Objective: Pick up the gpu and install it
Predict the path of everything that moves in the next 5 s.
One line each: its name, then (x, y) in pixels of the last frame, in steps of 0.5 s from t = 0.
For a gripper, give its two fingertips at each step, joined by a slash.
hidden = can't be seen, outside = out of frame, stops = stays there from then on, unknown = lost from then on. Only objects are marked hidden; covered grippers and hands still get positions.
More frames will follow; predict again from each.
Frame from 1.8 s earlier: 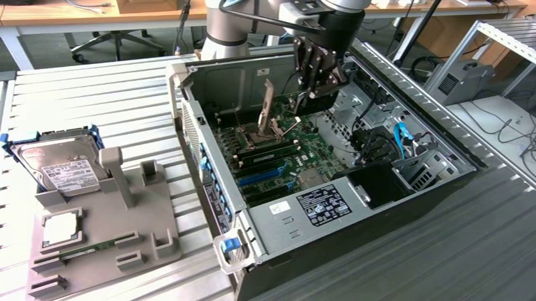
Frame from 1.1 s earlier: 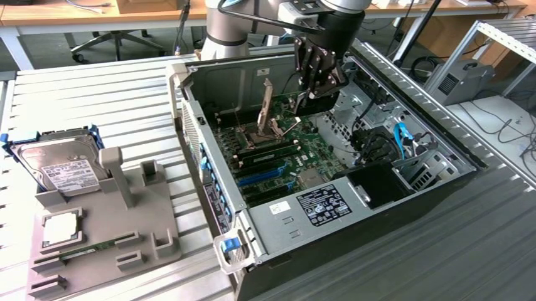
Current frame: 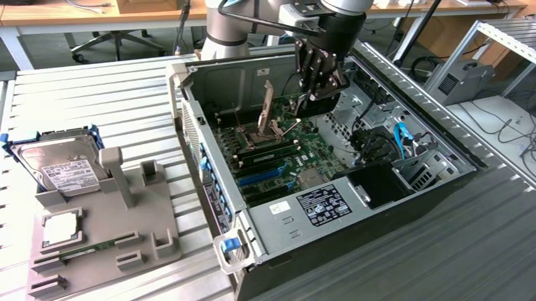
graphics card with black fan: (302, 107) (304, 112) (304, 117) (305, 121) stops
gripper: (304, 99)/(308, 105) (305, 103)/(309, 109) (305, 108)/(310, 114) (306, 112)/(310, 118) (306, 113)/(310, 119) stops

